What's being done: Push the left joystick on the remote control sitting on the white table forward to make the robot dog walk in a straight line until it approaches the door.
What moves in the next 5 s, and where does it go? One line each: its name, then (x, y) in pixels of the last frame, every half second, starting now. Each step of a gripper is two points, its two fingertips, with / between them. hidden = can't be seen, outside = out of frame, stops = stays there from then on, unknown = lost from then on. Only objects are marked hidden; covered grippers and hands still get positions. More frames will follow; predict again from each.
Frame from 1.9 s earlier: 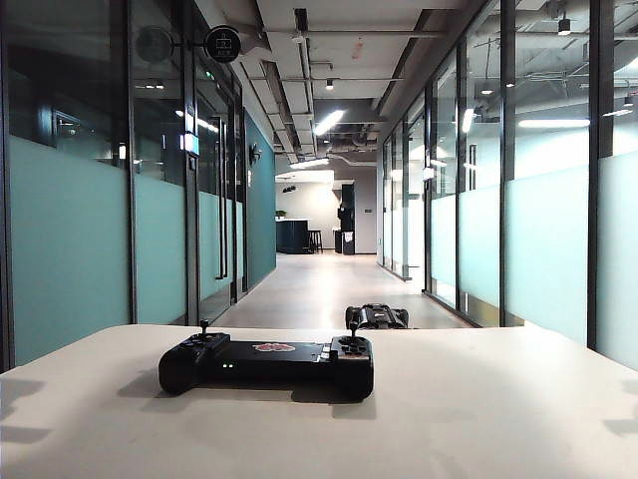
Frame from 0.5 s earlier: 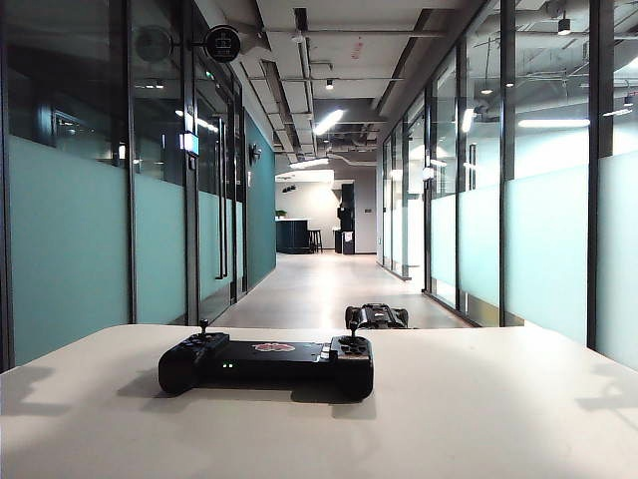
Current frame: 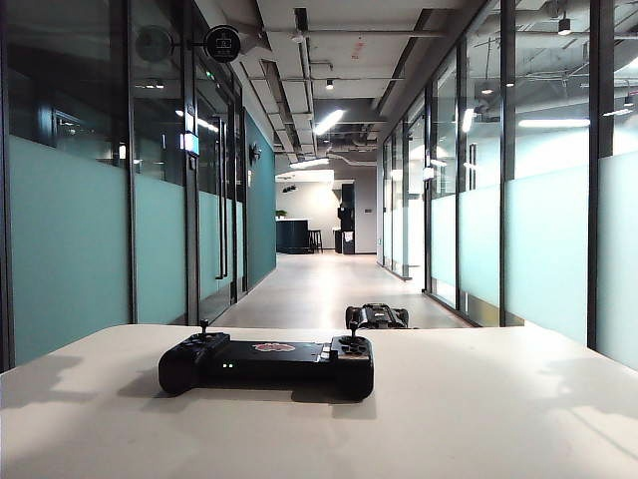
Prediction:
robot's left gripper: outside (2, 150)/(2, 150) (61, 200)/(61, 200) (97, 237)/(97, 237) (139, 258)/(139, 258) (151, 275)/(151, 275) (153, 274)/(153, 274) stops
robot's right gripper: outside (579, 135)/(579, 135) (536, 168)/(537, 168) (488, 200)/(488, 200) (405, 258)/(405, 258) (335, 301)/(396, 305) (322, 325)/(381, 329) (312, 357)/(371, 361) (317, 356)/(373, 361) (313, 353)/(369, 358) (311, 372)/(367, 376)

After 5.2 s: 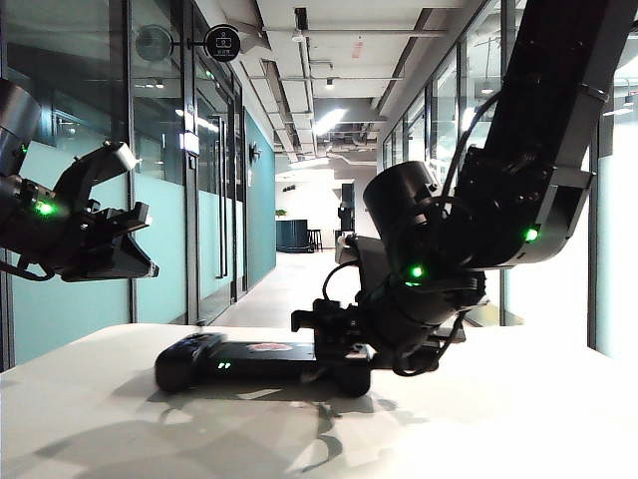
black remote control: (263, 363) (260, 367) (260, 368) (261, 369) (262, 371) (272, 367) (283, 363) (289, 361) stops
robot's left gripper: (158, 273)/(158, 273) (158, 273)/(158, 273) (159, 273)/(159, 273) (159, 273)/(159, 273) (161, 273)/(161, 273) (161, 272)/(161, 272) (167, 255)/(167, 255) (190, 276)/(190, 276) (228, 308)/(228, 308) (232, 333)/(232, 333) (243, 322)/(243, 322)
robot's right gripper: (311, 364)/(362, 368) (320, 366)/(358, 369) (311, 369)/(363, 369) (308, 359)/(358, 359) (325, 358)/(354, 358) (350, 345)/(380, 344) (349, 352)/(380, 352) (355, 352)/(387, 353) stops

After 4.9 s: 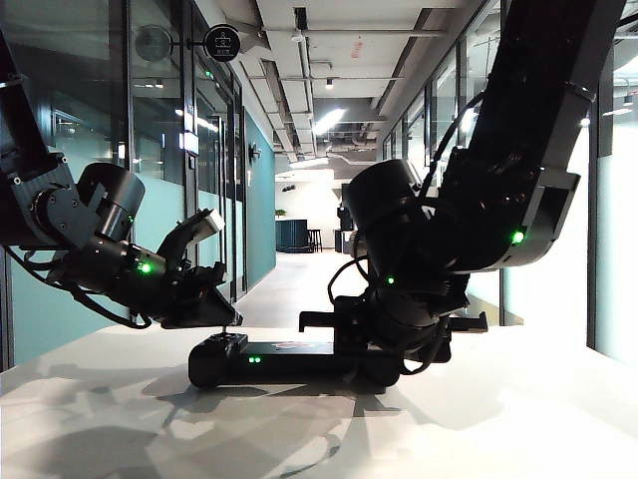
black robot dog: hidden hidden hidden hidden (368, 311) (365, 308) (364, 306) (362, 304) (358, 300) (358, 295) (358, 289)
robot's left gripper: (243, 322)/(243, 322) (247, 325)/(247, 325) (238, 329)/(238, 329) (239, 331)/(239, 331) (225, 333)/(225, 333) (229, 333)/(229, 333) (233, 332)/(233, 332) (234, 326)/(234, 326) stops

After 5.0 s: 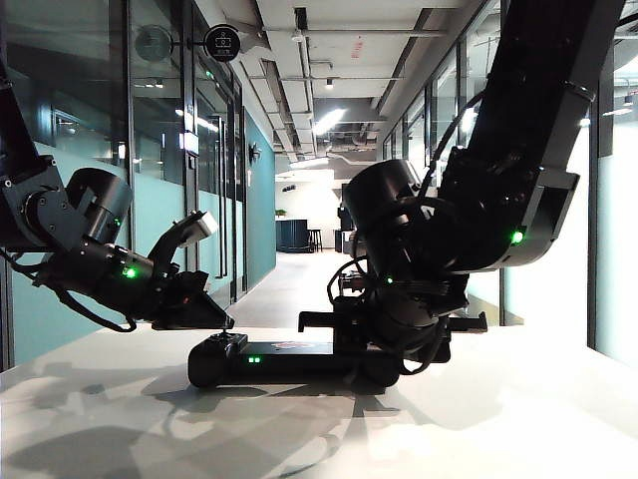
black robot dog: (358, 289) (359, 285) (360, 281) (361, 278) (362, 275) stops
robot's left gripper: (234, 325)/(234, 325) (234, 325)/(234, 325) (234, 325)/(234, 325) (234, 325)/(234, 325) (235, 325)/(235, 325) (231, 292)/(231, 292) (223, 262)/(223, 262) (211, 260)/(211, 260) (188, 271)/(188, 271) (175, 242)/(175, 242) (144, 196)/(144, 196)
robot's right gripper: (355, 353)/(387, 354) (355, 353)/(387, 354) (355, 353)/(387, 354) (355, 353)/(387, 354) (355, 353)/(387, 354) (355, 353)/(387, 354) (354, 359)/(392, 359) (351, 342)/(395, 341) (357, 305)/(380, 304) (380, 241)/(381, 241) (407, 199)/(408, 199)

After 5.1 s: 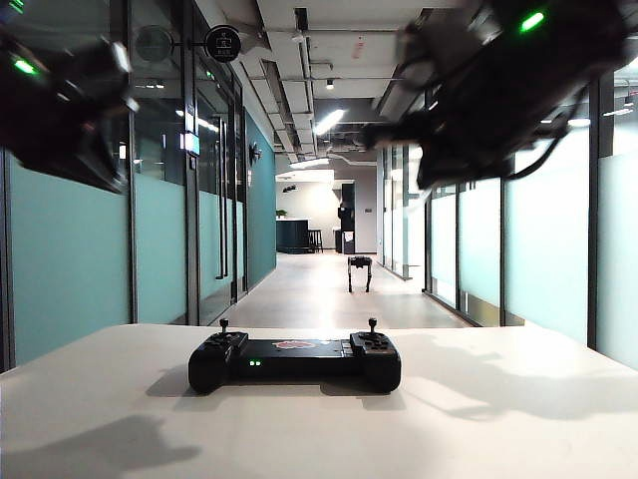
robot's left gripper: (126, 190)/(126, 190) (32, 142)/(32, 142) outside outside outside outside outside outside outside outside outside
robot's right gripper: (414, 187)/(415, 187) (447, 153)/(447, 153) (475, 153)/(476, 153) (501, 147)/(501, 147) (544, 176)/(545, 176) (615, 199)/(616, 199) outside outside outside stops

